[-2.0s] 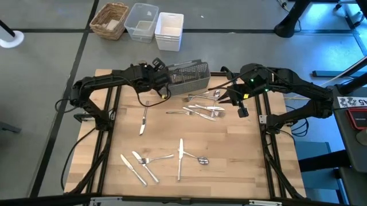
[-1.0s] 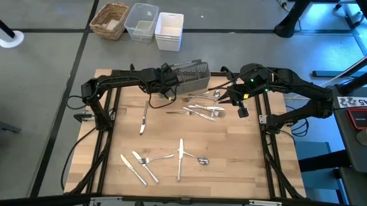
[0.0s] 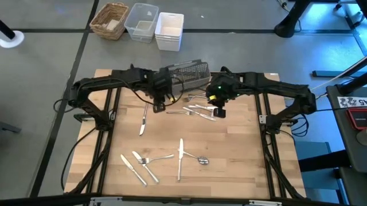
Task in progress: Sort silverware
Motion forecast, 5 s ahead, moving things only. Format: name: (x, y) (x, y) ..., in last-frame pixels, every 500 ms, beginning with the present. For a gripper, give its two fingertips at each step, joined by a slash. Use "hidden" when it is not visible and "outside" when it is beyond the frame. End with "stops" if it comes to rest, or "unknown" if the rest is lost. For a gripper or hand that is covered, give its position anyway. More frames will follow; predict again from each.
silver fork: (180, 113) (180, 113) (180, 113) (180, 113) (180, 113) (178, 106) (174, 95) (171, 83) (171, 76) hidden hidden
robot's left gripper: (164, 96)/(165, 100) (184, 104)/(185, 108) (184, 110)/(184, 113) (183, 112)/(183, 115) (183, 115)/(183, 115) (183, 117)/(183, 118) (187, 108)/(187, 108) (178, 76)/(178, 76) (183, 65)/(183, 65) (183, 72)/(184, 73) (187, 68)/(187, 68)
robot's right gripper: (208, 103)/(209, 101) (220, 97)/(221, 95) (225, 94)/(226, 92) (226, 94)/(226, 92) (226, 95)/(227, 93) (227, 95)/(227, 93) (229, 96)/(229, 94) (232, 96)/(232, 94) stops

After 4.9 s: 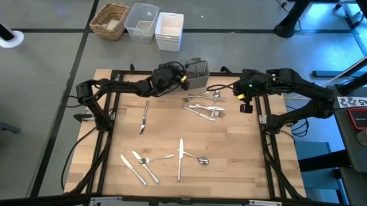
robot's left gripper: (186, 70)/(186, 70) (181, 65)/(181, 65) (179, 72)/(181, 73) (182, 75)/(185, 77) (187, 91)/(189, 95) (178, 134)/(179, 137) (174, 160)/(177, 162) (179, 169)/(182, 169) (177, 161)/(180, 162) (178, 158)/(182, 159) (179, 159)/(183, 160)
robot's right gripper: (234, 95)/(234, 93) (234, 95)/(234, 93) (234, 95)/(234, 93) (230, 101)/(230, 99) (224, 105)/(224, 103) (218, 130)/(218, 128) (213, 148)/(213, 145) (200, 163)/(199, 161) (193, 166)/(191, 164) (199, 159)/(198, 157) (207, 150)/(206, 148)

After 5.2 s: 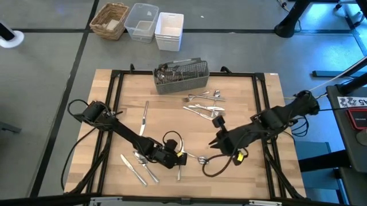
silver table knife: (180, 159) (180, 159) (180, 159) (176, 158) (171, 156) (173, 157) (173, 157) (173, 157) (172, 156) (171, 155) (170, 154)
silver fork: (155, 159) (155, 159) (155, 159) (154, 158) (151, 157) (151, 157) (151, 157) (151, 157) (150, 157) (148, 157) (145, 157)
robot's left gripper: (183, 161)/(187, 161) (179, 159)/(182, 160) (179, 162)/(184, 163) (175, 157)/(177, 158) (169, 158)/(170, 159) (171, 160)/(174, 161) (171, 160)/(175, 161) (172, 159)/(176, 160) (161, 158)/(163, 158) (162, 156)/(163, 157) (165, 156)/(166, 156)
robot's right gripper: (211, 148)/(210, 145) (215, 146)/(213, 143) (216, 145)/(214, 143) stops

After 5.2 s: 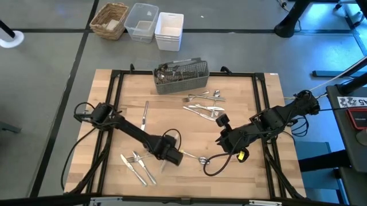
silver table knife: (169, 153) (178, 139) (184, 100) (185, 81) (183, 77) (181, 73) stops
robot's left gripper: (168, 154)/(169, 155) (178, 139)/(179, 140) (180, 103)/(181, 103) (183, 54)/(184, 54) (189, 61)/(190, 61) (188, 64)/(192, 66) (184, 71)/(187, 74) (144, 106)/(149, 107) (142, 115)/(147, 116) (141, 112)/(146, 111) (143, 110)/(147, 110)
robot's right gripper: (218, 144)/(216, 142) (219, 144)/(217, 141) (222, 132)/(221, 130) (225, 110)/(225, 107) (225, 96)/(225, 93) (225, 94)/(225, 92) (218, 104)/(218, 102) (211, 111)/(210, 109) stops

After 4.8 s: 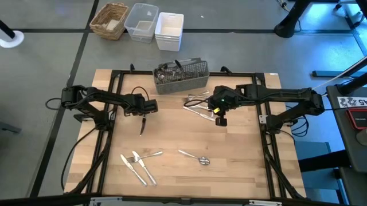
silver table knife: (144, 119) (145, 120) (148, 126) (150, 131) (150, 131) (150, 131) (150, 131) (150, 131) (151, 132) (156, 135) (161, 137)
robot's left gripper: (142, 110)/(146, 110) (148, 111)/(152, 111) (153, 120)/(157, 121) (158, 128)/(161, 129) (168, 124)/(171, 125) (149, 127)/(152, 129) (149, 129)/(151, 132) (150, 129)/(152, 132) (151, 131)/(151, 132) (153, 133)/(153, 134) (162, 136)/(162, 137)
robot's right gripper: (209, 111)/(209, 109) (209, 111)/(209, 109) (209, 111)/(209, 109) (209, 111)/(209, 109) (189, 109)/(189, 107) (179, 117)/(178, 115) (177, 119)/(177, 117) (177, 119)/(177, 117) (177, 119)/(177, 117) (178, 121)/(178, 119) (178, 125)/(178, 119)

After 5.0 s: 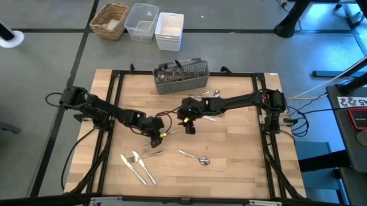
silver table knife: (161, 137) (165, 137) (167, 137) (168, 137) (170, 137) (172, 136) (174, 129) (177, 117) (180, 95) (186, 77) (194, 70)
robot's left gripper: (162, 136)/(162, 137) (167, 135)/(168, 136) (169, 135)/(170, 136) (170, 135)/(170, 136) (174, 135)/(174, 136) (174, 135)/(174, 135) (178, 129)/(179, 132) (178, 110)/(179, 112) (169, 98)/(170, 101) (174, 90)/(176, 92) (177, 74)/(179, 76)
robot's right gripper: (178, 125)/(178, 119) (180, 130)/(177, 123) (180, 134)/(177, 127) (180, 133)/(177, 126) (180, 132)/(177, 126) (180, 130)/(180, 129) (186, 130)/(186, 129) (192, 122)/(192, 121) (201, 98)/(201, 97) (199, 78)/(199, 77) (197, 75)/(197, 75)

